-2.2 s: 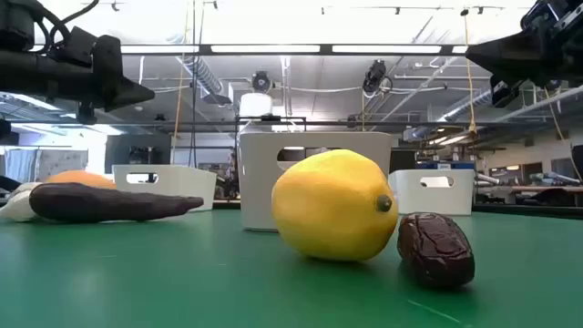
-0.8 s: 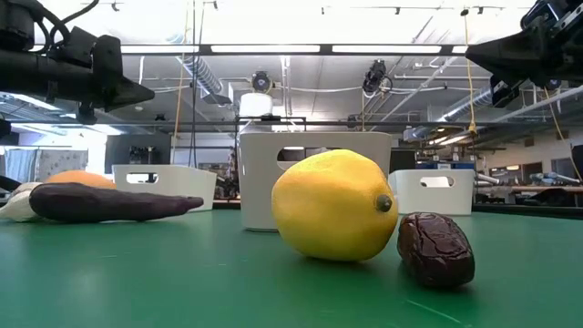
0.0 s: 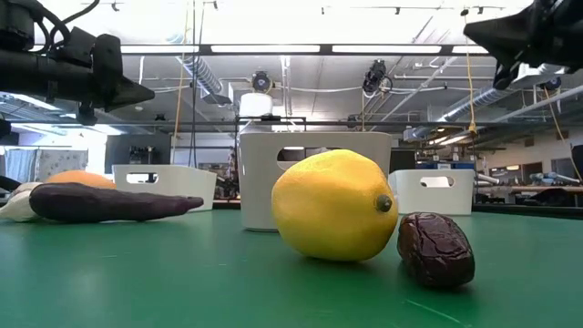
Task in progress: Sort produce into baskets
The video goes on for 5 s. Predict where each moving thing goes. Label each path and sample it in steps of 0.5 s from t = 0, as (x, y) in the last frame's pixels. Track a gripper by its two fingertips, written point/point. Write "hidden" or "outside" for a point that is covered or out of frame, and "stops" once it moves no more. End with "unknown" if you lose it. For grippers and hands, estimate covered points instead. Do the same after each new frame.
long purple eggplant: (111, 202) (111, 202) (111, 202) (111, 202) (111, 202) (111, 202) (99, 203) (129, 186) (175, 154) (206, 125) (178, 152)
robot's left gripper: (154, 95)/(154, 94) (153, 89)/(153, 89) (170, 70)/(175, 67) (218, 121)/(221, 119) (187, 177)/(185, 174) (163, 191)/(156, 178) (147, 211)/(142, 208) (165, 209)/(164, 211) (216, 152)/(219, 151) (230, 113)/(235, 112) (191, 150)/(198, 152)
robot's right gripper: (466, 28)/(465, 30) (463, 27)/(463, 29) (445, 71)/(448, 79) (439, 98)/(446, 108) (434, 107)/(440, 118) (431, 104)/(437, 114) (429, 79)/(432, 90) (430, 76)/(433, 86) (430, 74)/(432, 86) (428, 82)/(431, 94) (423, 101)/(428, 111)

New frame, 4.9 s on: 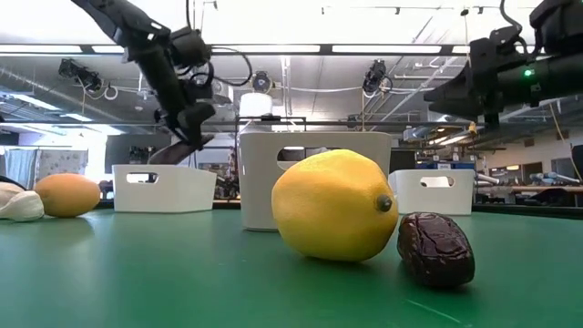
dark brown date: hidden hidden hidden hidden hidden hidden hidden (128, 131) (161, 129) hidden hidden
robot's left gripper: (195, 148)/(201, 150) (180, 152)/(191, 154) (134, 112)/(130, 100) (66, 73)/(39, 41) outside outside outside (38, 166)/(17, 158) (189, 122)/(191, 122) (188, 147)/(191, 149) (213, 145)/(219, 144)
robot's right gripper: (423, 99)/(429, 109) (423, 109)/(430, 119) (421, 109)/(427, 121) (421, 108)/(427, 120) (421, 107)/(427, 118) (421, 106)/(427, 117) (420, 106)/(426, 116) (420, 106)/(425, 116) (417, 112)/(421, 123) (415, 107)/(418, 117) (415, 105)/(418, 116)

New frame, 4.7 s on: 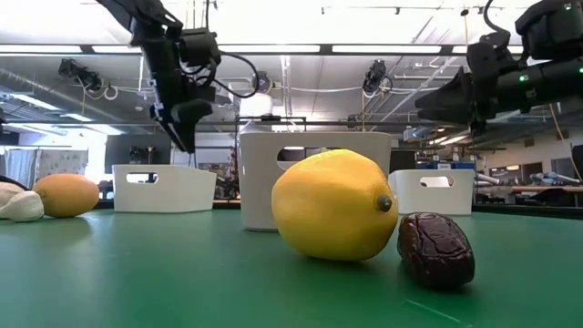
robot's left gripper: (186, 151)/(193, 152) (237, 152)/(242, 148) (295, 166)/(300, 163) (334, 175)/(340, 171) (342, 187)/(350, 185) (331, 181)/(339, 179) (323, 145)/(329, 140) (285, 128)/(290, 123) (272, 156)/(276, 152) (275, 153)/(279, 148) (275, 153)/(280, 148)
robot's right gripper: (415, 105)/(418, 116) (414, 101)/(416, 113) (411, 111)/(414, 122) (412, 117)/(415, 130) (414, 117)/(417, 130) (416, 113)/(418, 127) (393, 136)/(399, 141) (358, 162)/(359, 161) (350, 193)/(347, 190) (344, 209)/(341, 206) (339, 203)/(339, 203)

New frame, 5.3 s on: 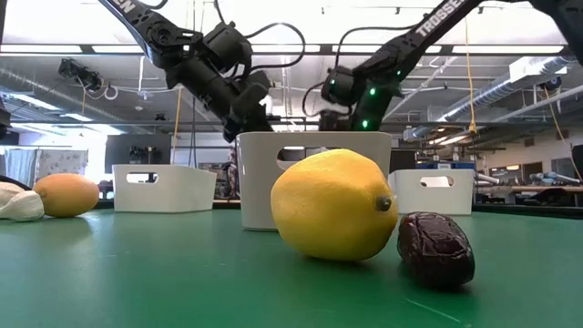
small reddish-purple produce: hidden hidden hidden hidden hidden (232, 141) (185, 155) hidden hidden hidden hidden
robot's left gripper: (276, 150)/(281, 147) (291, 130)/(295, 130) (294, 132)/(294, 129) (293, 131)/(293, 130) (290, 133)/(290, 133) (215, 134)/(215, 134) (180, 145)/(186, 147) (200, 112)/(205, 112) (233, 89)/(232, 82) (223, 73)/(218, 60) (236, 96)/(233, 84)
robot's right gripper: (336, 183)/(336, 183) (319, 143)/(318, 143) (310, 138)/(309, 138) (308, 137)/(307, 137) (306, 136)/(305, 135) (320, 152)/(322, 154) (327, 166)/(329, 168) (337, 138)/(340, 138) (402, 125)/(398, 133) outside outside

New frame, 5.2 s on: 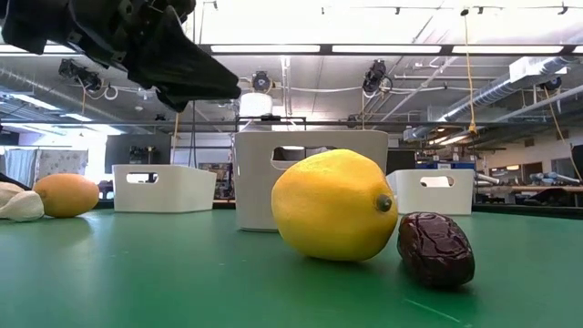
dark brown date: hidden hidden hidden hidden hidden (374, 6) (353, 1) (293, 62) hidden hidden hidden
round orange fruit: hidden hidden hidden hidden (545, 196) (438, 199) (419, 201) stops
robot's left gripper: (240, 91)/(237, 80) (246, 82)/(243, 71) (245, 83)/(243, 73) (245, 83)/(243, 73) (256, 50)/(250, 28) (307, 2)/outside outside (298, 47)/(299, 43) (207, 112)/(208, 112) (175, 148)/(183, 149) (220, 124)/(221, 119)
robot's right gripper: outside outside outside outside outside outside outside (375, 33)/(384, 49) (376, 43)/(385, 57) (375, 49)/(385, 62) (395, 33)/(383, 60)

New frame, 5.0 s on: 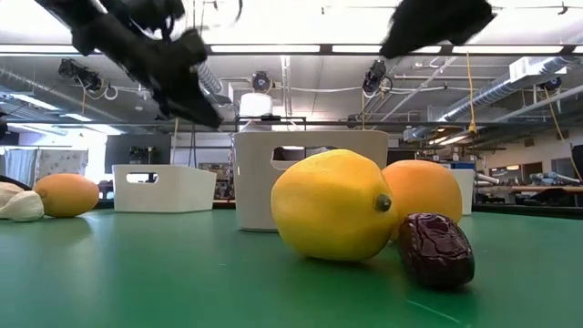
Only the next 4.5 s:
dark brown date: (435, 250) (433, 250) (430, 251) (407, 213) (356, 117) (309, 47) (292, 73) (283, 84) (256, 101) (225, 118)
yellow lemon: (334, 206) (326, 206) (318, 205) stops
robot's left gripper: (220, 124)/(221, 119) (227, 81)/(221, 69) (235, 110)/(230, 100) (238, 108)/(233, 98) (238, 108)/(233, 98) (246, 101)/(242, 89) (271, 92)/(264, 70) (279, 75)/(274, 55) (273, 79)/(273, 78) (218, 106)/(219, 105)
robot's right gripper: (395, 33)/(383, 60) (479, 185)/(414, 177) (449, 175)/(386, 178) (458, 260)/(391, 244) (418, 210)/(412, 210) (310, 44)/(310, 45) (293, 68)/(294, 68) (288, 77)/(288, 77) (291, 86)/(298, 87) (326, 107)/(340, 107)

